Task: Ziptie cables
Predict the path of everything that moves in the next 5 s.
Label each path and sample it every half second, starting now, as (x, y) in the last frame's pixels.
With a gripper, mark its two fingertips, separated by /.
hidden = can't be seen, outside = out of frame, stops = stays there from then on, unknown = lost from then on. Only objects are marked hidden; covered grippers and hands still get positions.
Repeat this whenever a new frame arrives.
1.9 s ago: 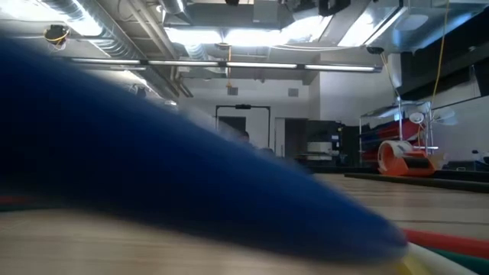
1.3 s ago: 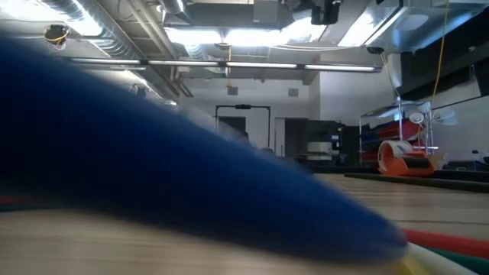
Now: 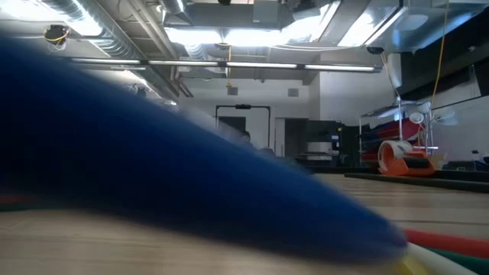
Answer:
robot's right gripper: outside outside outside (283, 12)/(282, 11) outside outside outside outside outside outside outside

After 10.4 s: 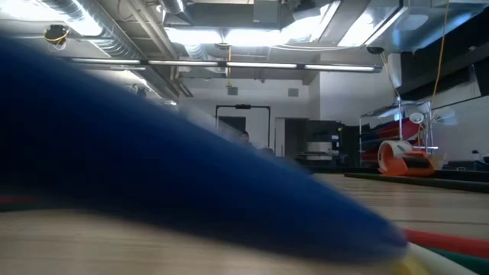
black zip tie: hidden hidden hidden hidden hidden hidden hidden (281, 82) (295, 113) stops
robot's left gripper: outside outside outside outside outside outside (245, 35)/(245, 35) (257, 128)/(257, 128) (272, 178)/(274, 177) (274, 178)/(279, 177) (288, 110)/(289, 110)
robot's right gripper: outside outside outside outside outside outside (295, 37)/(295, 37) (305, 110)/(305, 110) (322, 140)/(322, 140) (316, 136)/(316, 136) (316, 137)/(316, 137)

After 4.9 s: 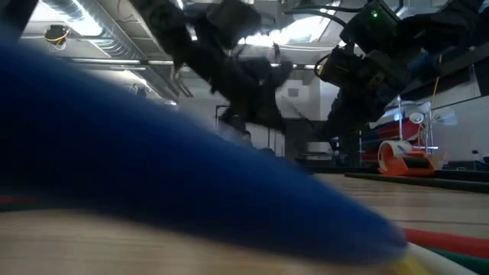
black zip tie: (299, 115) (288, 104) (285, 105) (275, 87) (263, 82) (253, 56) (274, 45) (292, 60) (284, 50) (271, 33) (266, 24)
robot's left gripper: (287, 129)/(287, 129) (277, 75)/(277, 74) (278, 79)/(278, 78) (268, 53)/(268, 53) (255, 49)/(255, 49) (258, 23)/(259, 23) outside outside outside outside outside
robot's right gripper: (318, 138)/(318, 138) (301, 116)/(301, 116) (287, 109)/(287, 109) (271, 78)/(271, 78) (272, 87)/(272, 90) (299, 42)/(295, 47) (290, 1)/(285, 13) (265, 5)/(264, 7) outside outside outside

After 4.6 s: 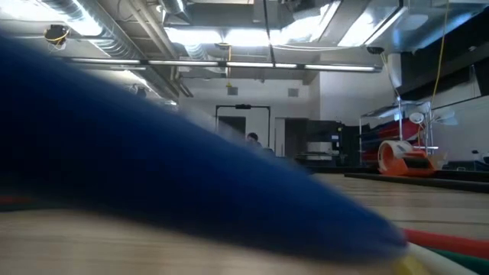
black zip tie: (268, 29) (266, 25) (266, 25) (263, 12) hidden hidden hidden hidden hidden hidden hidden

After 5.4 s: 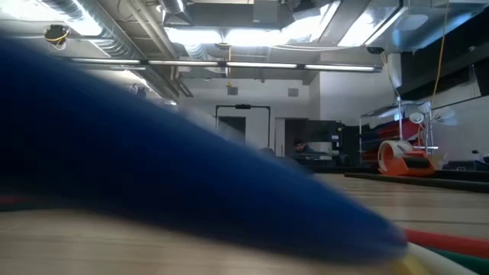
robot's right gripper: outside outside outside outside outside outside outside outside outside outside (350, 2)/(344, 18)

